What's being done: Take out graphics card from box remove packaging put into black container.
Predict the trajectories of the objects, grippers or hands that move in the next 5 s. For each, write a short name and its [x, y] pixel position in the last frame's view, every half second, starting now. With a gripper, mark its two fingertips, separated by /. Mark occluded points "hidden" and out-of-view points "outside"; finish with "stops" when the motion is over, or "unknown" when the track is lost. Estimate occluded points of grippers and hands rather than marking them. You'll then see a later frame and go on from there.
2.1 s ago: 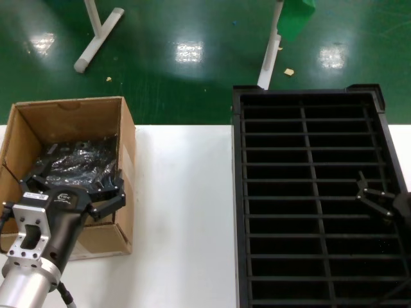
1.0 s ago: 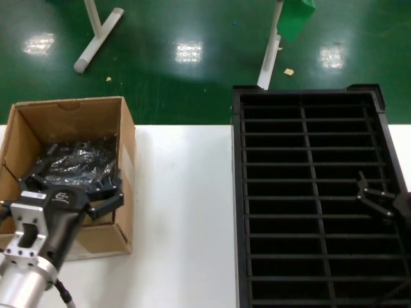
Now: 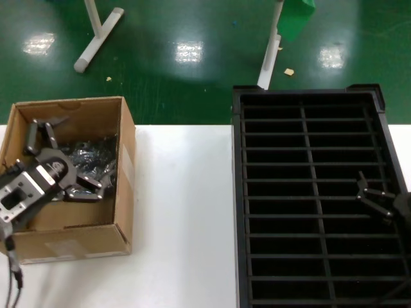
graphics card: [73, 166] [73, 166] [73, 166] [73, 166] [73, 166] [73, 166] [73, 166] [72, 165] [71, 164] [72, 160] [74, 153]
translucent anti-static bag: [76, 167] [76, 167] [76, 167] [76, 167] [76, 167] [76, 167] [76, 167] [75, 166] [75, 165] [77, 158] [81, 149]
robot's left gripper: [63, 118]/[107, 169] [30, 126]/[65, 181] [50, 137]/[66, 193] [61, 135]/[71, 189] [59, 134]/[72, 187] [65, 138]/[79, 189] [72, 142]/[84, 186] [78, 152]/[85, 181] [81, 162]/[84, 173] [77, 154]/[78, 158] [69, 140]/[70, 143]

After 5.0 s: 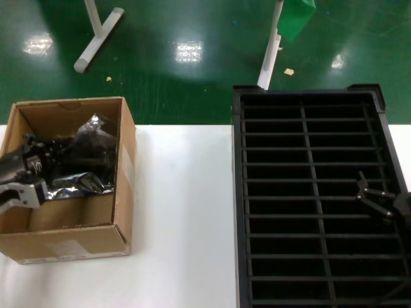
graphics card: [74, 153] [70, 135] [71, 123] [105, 127] [131, 152] [153, 179] [157, 198] [156, 208] [164, 225] [175, 224] [193, 219]
translucent anti-static bag: [81, 148] [78, 130] [80, 117] [115, 118] [141, 145] [164, 174] [170, 196] [173, 204] [181, 220] [188, 220] [203, 218]
robot's left gripper: [69, 139]/[70, 142] [55, 125]/[56, 128] [49, 107]/[50, 111] [86, 108]/[86, 113] [121, 130]/[121, 135] [137, 166]/[137, 171] [145, 184]/[144, 189] [143, 193]/[143, 198] [149, 212]/[148, 217] [160, 208]/[159, 213] [180, 197]/[179, 202]
robot's right gripper: [364, 177]/outside [364, 177]/outside [364, 177]/outside [364, 177]/outside [360, 180]/outside [332, 218]/[387, 195] [297, 253]/[332, 219] [255, 249]/[270, 230] [239, 242]/[245, 234] [232, 238]/[235, 234] [233, 240]/[236, 236]

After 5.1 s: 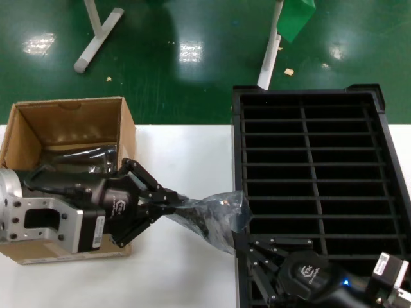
graphics card: [196, 218] [196, 211] [196, 207] [196, 217] [196, 226] [201, 235] [204, 239] [200, 240] [195, 238] [192, 237] [182, 245]
translucent anti-static bag: [205, 218] [206, 212] [206, 209] [206, 218] [206, 227] [209, 235] [211, 239] [206, 236] [195, 235] [193, 234] [188, 237]
robot's left gripper: [182, 197]/[181, 202] [183, 187]/[182, 192] [185, 191]/[185, 196] [180, 205]/[180, 211] [185, 206]/[184, 211] [191, 212]/[190, 217] [192, 218]/[191, 223] [190, 215]/[190, 220] [171, 223]/[171, 228] [156, 222]/[156, 226] [163, 210]/[163, 215]
robot's right gripper: [233, 240]/[236, 236] [234, 244]/[237, 240] [232, 246]/[235, 242] [233, 245]/[236, 241] [227, 247]/[235, 238] [222, 256]/[240, 235] [225, 251]/[238, 235] [228, 247]/[234, 239] [227, 247]/[233, 239] [225, 246]/[231, 238] [212, 260]/[218, 252]

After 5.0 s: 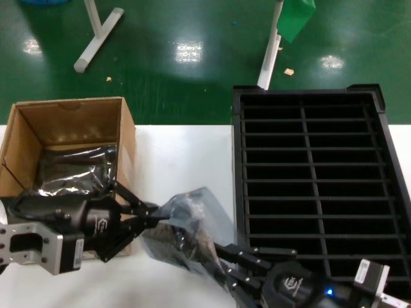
graphics card: [182, 245] [171, 250] [176, 248] [187, 245] [200, 240] [213, 235] [231, 226] [289, 205] [366, 241] [376, 256] [376, 264]
translucent anti-static bag: [188, 237] [179, 240] [183, 242] [190, 242] [191, 237] [191, 232] [182, 223] [180, 252] [177, 241] [164, 235] [154, 230]
robot's left gripper: [163, 210]/[163, 215] [160, 220]/[159, 225] [162, 228]/[161, 233] [159, 228]/[158, 233] [156, 234]/[155, 239] [159, 235]/[158, 239] [149, 239]/[148, 244] [146, 251]/[145, 256] [137, 241]/[136, 246] [123, 240]/[123, 245] [113, 239]/[113, 243]
robot's right gripper: [212, 260]/[218, 252] [199, 263]/[205, 254] [207, 261]/[213, 252] [219, 255]/[224, 246] [230, 246]/[235, 237] [244, 239]/[249, 230] [269, 234]/[275, 224] [329, 213]/[335, 202] [392, 242]/[394, 230] [407, 257]/[405, 244] outside/[409, 250]

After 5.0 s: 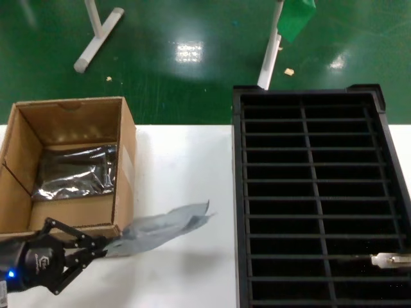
graphics card: [376, 264] [382, 264] [384, 261] [382, 263] [378, 264] [375, 268] [373, 274] [370, 270] [366, 271] stops
translucent anti-static bag: [154, 230] [148, 222] [150, 218] [150, 221] [150, 221] [148, 224] [139, 229] [134, 234] [140, 232] [150, 231] [156, 231]
robot's left gripper: [113, 239]/[114, 244] [115, 230]/[115, 234] [120, 226]/[121, 230] [121, 228]/[121, 232] [121, 229]/[121, 233] [119, 233]/[119, 237] [112, 240]/[112, 244] [107, 243]/[108, 248] [114, 239]/[114, 243] [124, 238]/[124, 242] [130, 240]/[130, 244]
robot's right gripper: [410, 263]/[409, 249] outside/[409, 245] outside/[409, 241] [407, 255]/[405, 243] [403, 259]/[401, 248] [393, 265]/[391, 254] [386, 276]/[384, 266] [376, 268]/[374, 257] [387, 262]/[385, 242] [377, 211]/[387, 167] [369, 189]/[398, 130]

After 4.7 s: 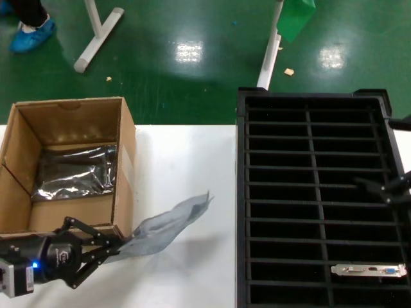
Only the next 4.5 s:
translucent anti-static bag: [155, 231] [156, 231] [159, 219] [163, 222] [167, 215] [169, 207] [168, 203] [168, 207] [168, 210] [168, 212]
robot's left gripper: [126, 239]/[127, 243] [132, 236]/[132, 241] [140, 221]/[142, 234] [137, 205]/[145, 236] [128, 181]/[152, 228] [111, 167]/[154, 214] [93, 162]/[148, 196] [69, 163]/[133, 180] [56, 166]/[122, 174] [56, 166]/[122, 174]
robot's right gripper: [367, 179]/[393, 130] [371, 194]/[401, 129] [372, 196]/[404, 128] [360, 187]/[396, 121] [340, 166]/[386, 109] [334, 152]/[390, 107] [340, 150]/[404, 119] [354, 162]/outside [361, 172]/outside [361, 172]/outside

